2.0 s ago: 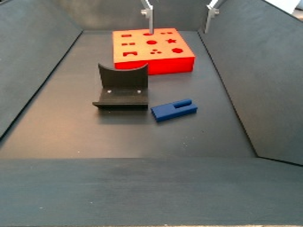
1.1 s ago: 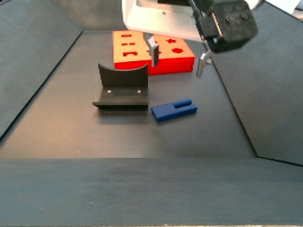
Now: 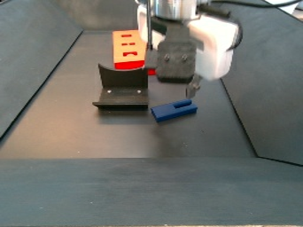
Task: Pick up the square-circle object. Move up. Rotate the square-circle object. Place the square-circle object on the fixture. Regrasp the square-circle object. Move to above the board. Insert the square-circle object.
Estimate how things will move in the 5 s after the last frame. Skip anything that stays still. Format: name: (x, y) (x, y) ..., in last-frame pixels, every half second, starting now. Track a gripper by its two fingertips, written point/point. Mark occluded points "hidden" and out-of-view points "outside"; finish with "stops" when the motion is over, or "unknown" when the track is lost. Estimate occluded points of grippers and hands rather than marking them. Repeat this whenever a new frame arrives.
blue square-circle peg: (174, 110) (174, 110) (174, 110) (174, 110) (174, 110) (174, 111) (174, 111) (175, 109) (176, 100) (181, 88) (187, 75)
gripper: (163, 78)/(188, 96) (166, 87)/(187, 106) (168, 91)/(188, 110) (168, 93)/(188, 112) (170, 98)/(189, 118) (170, 100)/(189, 120) (176, 105)/(184, 114) (177, 102)/(185, 111) (177, 96)/(186, 105) (182, 83)/(192, 92) (188, 70)/(198, 79)

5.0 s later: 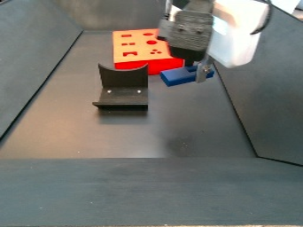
blue square-circle peg: (187, 75) (186, 73) (185, 72) (187, 72) (189, 71) (191, 70) (194, 69) (193, 81) (189, 95) (187, 103) (187, 103)
gripper: (188, 70)/(198, 79) (191, 70)/(195, 80) (193, 70)/(192, 79) (196, 71)/(189, 79) (199, 72)/(186, 77) (200, 73)/(185, 76) (201, 74)/(184, 75) (200, 87)/(183, 87) (196, 101)/(181, 102) (204, 105)/(170, 106) (208, 89)/(171, 89)

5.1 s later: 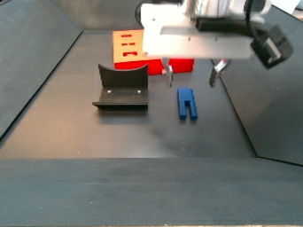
gripper: (209, 85)/(172, 85) (213, 69)/(175, 72) (207, 71)/(177, 81) (202, 68)/(183, 84) (196, 67)/(190, 87) (190, 66)/(197, 87) (184, 66)/(204, 87) (179, 68)/(209, 85) (175, 70)/(212, 82) (174, 74)/(213, 78) (174, 78)/(213, 79)

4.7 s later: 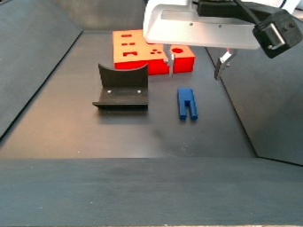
blue square-circle peg: (187, 103) (187, 103) (187, 103) (188, 102) (190, 93) (193, 76) (197, 54) (194, 35) (176, 27) (155, 26) (140, 25)
gripper: (173, 75)/(213, 77) (174, 83)/(212, 84) (172, 99)/(207, 100) (177, 108)/(198, 109) (181, 98)/(197, 98) (183, 82)/(200, 83) (186, 59)/(205, 61) (191, 36)/(211, 37) (164, 31)/(181, 33) (143, 31)/(161, 33) (128, 29)/(147, 31)

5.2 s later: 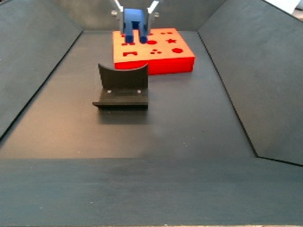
blue square-circle peg: (135, 24) (125, 20) (121, 24) (123, 50) hidden hidden (124, 82) stops
gripper: (125, 31)/(145, 32) (116, 30)/(136, 30) (111, 30)/(130, 29) (115, 58)/(132, 57) (116, 81)/(131, 80) (109, 91)/(136, 90) (101, 75)/(137, 74) (96, 53)/(136, 52) (96, 16)/(137, 14) (99, 8)/(138, 5) (99, 10)/(139, 6)

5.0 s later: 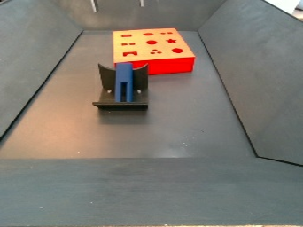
blue square-circle peg: (124, 82) (124, 82) (124, 82) (124, 82) (124, 82) (124, 82) (124, 82) (124, 82) (137, 68) (150, 55) (169, 35)
gripper: (99, 10)/(139, 6) (99, 9)/(140, 7) (99, 7)/(141, 6) (98, 6)/(141, 4) (102, 25)/(143, 22) (106, 52)/(143, 49) (108, 73)/(143, 71) (107, 77)/(141, 75) (122, 77)/(137, 75) (141, 54)/(158, 53) (166, 27)/(185, 26)

